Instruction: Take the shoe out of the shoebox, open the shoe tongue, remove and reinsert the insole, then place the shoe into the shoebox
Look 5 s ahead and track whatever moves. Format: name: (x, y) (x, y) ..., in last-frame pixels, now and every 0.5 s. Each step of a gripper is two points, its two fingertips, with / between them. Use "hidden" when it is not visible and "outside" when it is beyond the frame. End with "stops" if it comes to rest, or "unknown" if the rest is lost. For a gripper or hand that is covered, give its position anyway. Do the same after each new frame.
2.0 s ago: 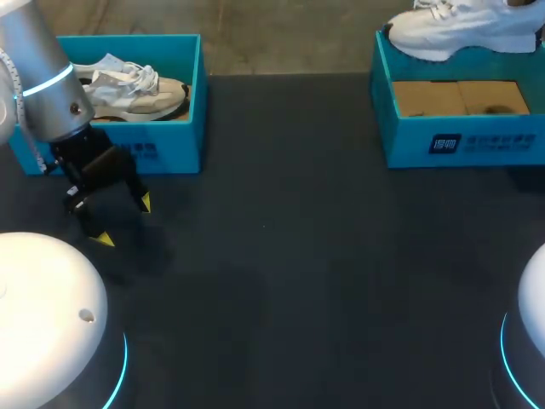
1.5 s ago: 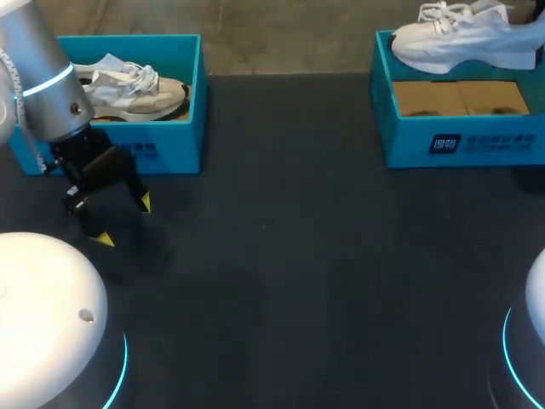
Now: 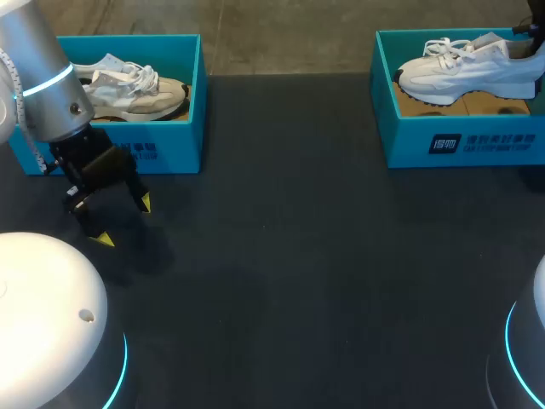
white and beige sneaker: (472, 72) (477, 75) (476, 87) (475, 96) (474, 107) (474, 114) stops
robot's right gripper: (543, 65)/outside outside outside outside (542, 108)/outside (539, 120)/(543, 119) (538, 128)/(543, 128) (528, 125)/outside (518, 102)/outside (512, 68)/outside (501, 63)/outside

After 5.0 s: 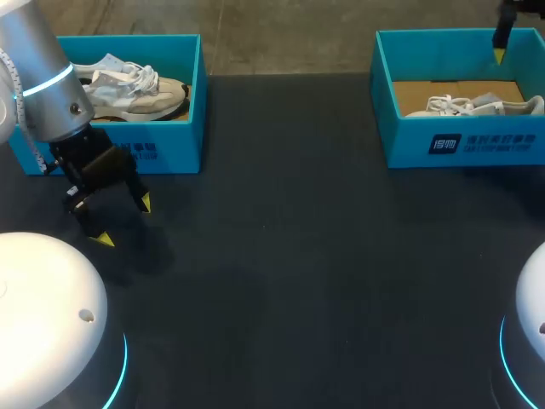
robot's left gripper: (143, 213)/(112, 244) (143, 213)/(112, 244) (116, 178)/(74, 202) (68, 119)/(23, 137) (51, 85)/(7, 100) (43, 64)/outside (46, 57)/(6, 58) (57, 56)/(20, 54) (69, 62)/(33, 56) (74, 69)/(39, 64) (80, 79)/(50, 75)
robot's right gripper: (501, 63)/outside (494, 77)/(543, 81) stops

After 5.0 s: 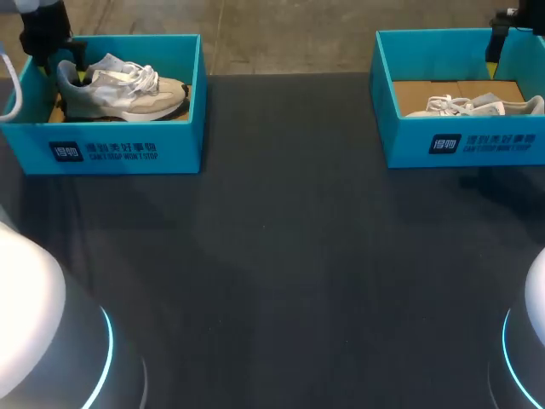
white and beige sneaker: (121, 91) (121, 91) (121, 91) (119, 83) (112, 66) (103, 40) (107, 32) (149, 97) (190, 162) (232, 212) (257, 244)
robot's left gripper: (80, 79)/(50, 75) (82, 86)/(52, 83) (81, 93)/(58, 90) (69, 91)/(62, 91) (58, 74)/(50, 73) (42, 49)/(34, 48) (40, 42)/(31, 41) (69, 101)/(59, 100) (103, 167)/(92, 167) (146, 212)/(136, 211) (172, 235)/(162, 234)

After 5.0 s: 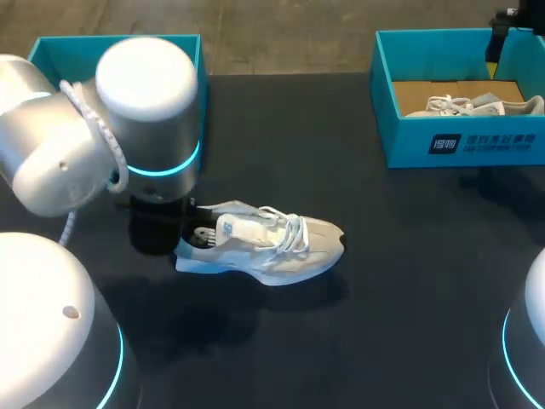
white and beige sneaker: (257, 244) (273, 262) (279, 265) (284, 269) (290, 270) stops
robot's left gripper: (172, 235)/(162, 234) (190, 255)/(181, 254) (204, 266)/(195, 265) (208, 268)/(200, 267) (212, 268)/(203, 267) (222, 267)/(205, 265) (244, 253)/(198, 252) (217, 212)/(169, 230) (188, 202)/(148, 236) (171, 199)/(139, 239) (156, 206)/(134, 248)

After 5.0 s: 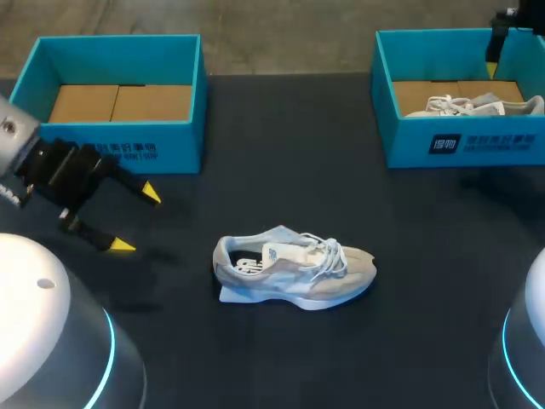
robot's left gripper: (156, 206)/(134, 248) (159, 221)/(142, 261) (164, 240)/(157, 279) (164, 241)/(155, 279) (172, 246)/(164, 283) (191, 246)/(185, 283) (210, 246)/(206, 283) (222, 248)/(218, 285) (230, 253)/(227, 289) (239, 252)/(236, 288) (248, 253)/(245, 289)

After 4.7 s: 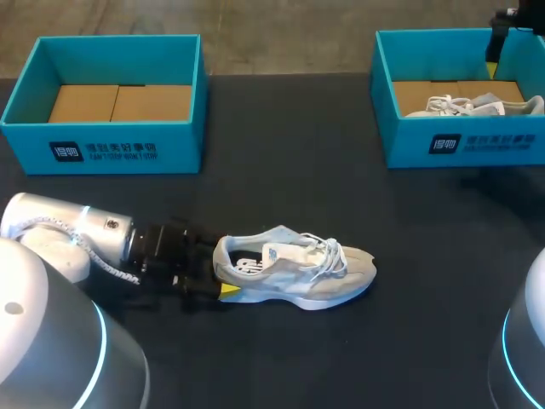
robot's left gripper: (242, 253)/(239, 289) (251, 253)/(247, 289) stops
robot's right gripper: (494, 77)/outside (494, 77)/outside (494, 77)/outside (494, 77)/outside (464, 58)/(517, 63) (411, 78)/(463, 85) (404, 75)/(456, 83) (312, 141)/(361, 149) (281, 181)/(329, 193) (279, 192)/(328, 203) (239, 228)/(288, 226)

